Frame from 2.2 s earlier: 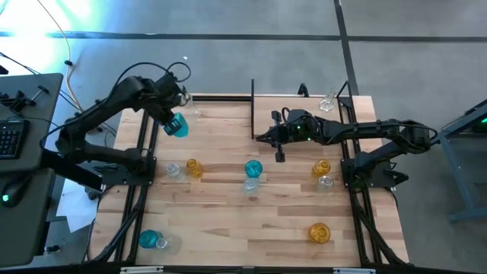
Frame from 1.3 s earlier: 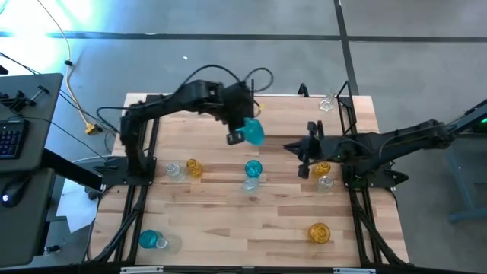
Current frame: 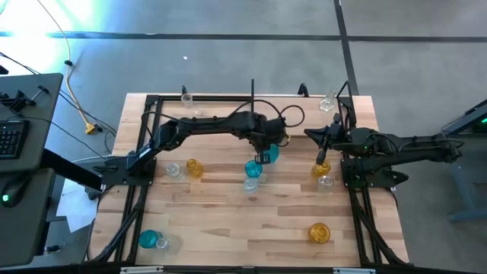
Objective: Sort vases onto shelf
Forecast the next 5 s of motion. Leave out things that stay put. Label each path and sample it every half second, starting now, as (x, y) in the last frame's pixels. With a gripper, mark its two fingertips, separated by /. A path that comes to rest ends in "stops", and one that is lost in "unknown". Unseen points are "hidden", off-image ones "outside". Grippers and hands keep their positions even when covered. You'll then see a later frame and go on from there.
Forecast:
robot's left gripper: (265, 143)/(265, 144) (264, 143)/(264, 145) (265, 144)/(265, 148) (268, 144)/(269, 150) (274, 142)/(275, 148) (286, 147)/(286, 148) (297, 155)/(297, 155) (304, 156)/(304, 156) (299, 154)/(299, 154) (258, 146)/(258, 146) (224, 133)/(224, 133)
robot's right gripper: (304, 131)/(304, 131) (304, 132)/(304, 132) (304, 133)/(304, 133) (304, 133)/(304, 133) (304, 133)/(304, 133) (302, 138)/(304, 134) (300, 141)/(303, 132) (300, 141)/(303, 131) (299, 140)/(303, 131) (278, 146)/(285, 133) (265, 148)/(275, 136)

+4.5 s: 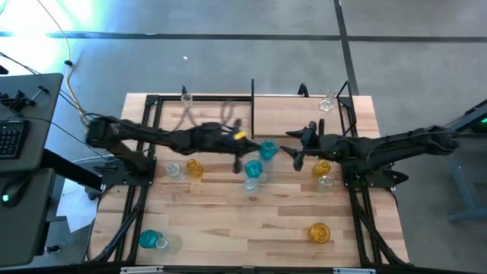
teal glass vase: (268, 151) (268, 151) (268, 151) (267, 151) (276, 142) (297, 116) (302, 107) (307, 99) (309, 97) stops
robot's left gripper: (261, 147)/(261, 147) (226, 133)/(226, 133) (219, 134)/(219, 134) stops
robot's right gripper: (280, 146)/(285, 134) (266, 148)/(276, 136) (261, 148)/(271, 138) (262, 148)/(268, 142) (271, 142)/(275, 135) (294, 109)/(296, 101) (300, 97)/(304, 91) (305, 91)/(312, 88) (308, 86)/(316, 85) (308, 89)/(316, 88) (306, 90)/(316, 89)

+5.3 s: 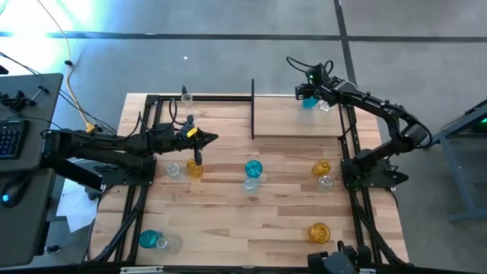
robot's left gripper: (218, 137)/(218, 137) (218, 137)/(218, 137) (218, 137)/(218, 137) (218, 137)/(218, 137) (218, 138)/(218, 138) (218, 138)/(218, 138) (217, 131)/(217, 131) (204, 110)/(206, 112) (186, 100)/(195, 105) stops
robot's right gripper: (307, 89)/(317, 88) (308, 89)/(318, 87) (306, 89)/(319, 87) (304, 83)/(316, 79) (301, 96)/(301, 95) (302, 100)/(302, 100) (277, 110)/(277, 110) (275, 120)/(275, 120) stops

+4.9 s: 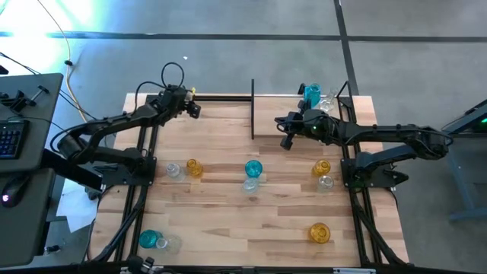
clear flared glass vase: (189, 106) (191, 106) (198, 106) (213, 94) (242, 101) (270, 108) (286, 113) (287, 115) (287, 118) stops
robot's left gripper: (183, 98)/(193, 102) (190, 102)/(196, 106) (195, 99)/(200, 103) (204, 74)/(209, 80) (246, 75)/(249, 84) (278, 102)/(280, 109) (286, 107)/(289, 114) (286, 112)/(288, 118) (286, 111)/(289, 120) (286, 94)/(288, 105) (255, 115)/(255, 116)
robot's right gripper: (275, 120)/(275, 120) (275, 120)/(275, 120) (275, 120)/(275, 120) (287, 119)/(287, 119) (302, 117)/(302, 117) (314, 113)/(314, 113) (316, 112)/(316, 112) (316, 112)/(316, 112) (316, 112)/(316, 112) (315, 115)/(315, 115) (296, 129)/(296, 129)

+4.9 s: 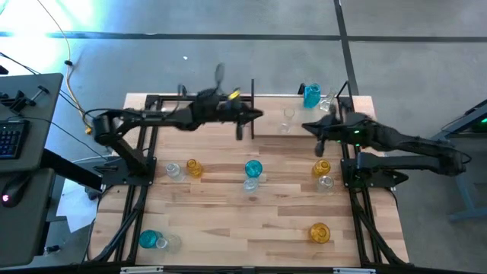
clear flared glass vase: (287, 119) (287, 119) (289, 116) (291, 112) (293, 109) stops
robot's left gripper: (263, 113)/(263, 114) (237, 119)/(237, 119) stops
robot's right gripper: (301, 126)/(301, 126) (284, 132)/(284, 132) (287, 121)/(287, 121) (283, 120)/(283, 120) (290, 110)/(290, 110) (290, 113)/(290, 113) (293, 108)/(293, 108) (294, 112)/(294, 112) (292, 109)/(292, 109) (296, 113)/(296, 113) (297, 107)/(297, 107)

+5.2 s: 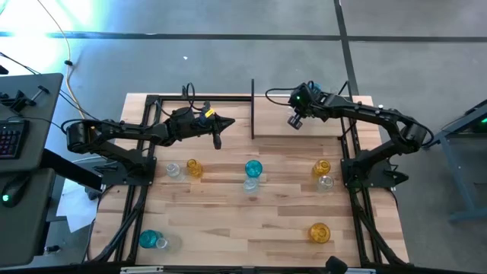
robot's right gripper: (298, 107)/(298, 107) (299, 112)/(299, 112) (301, 114)/(301, 114) (297, 110)/(297, 110) (295, 108)/(295, 108) (291, 105)/(291, 105) (292, 103)/(292, 103) (291, 102)/(291, 102) (290, 101)/(290, 100) (290, 101)/(290, 101) (293, 113)/(293, 113)

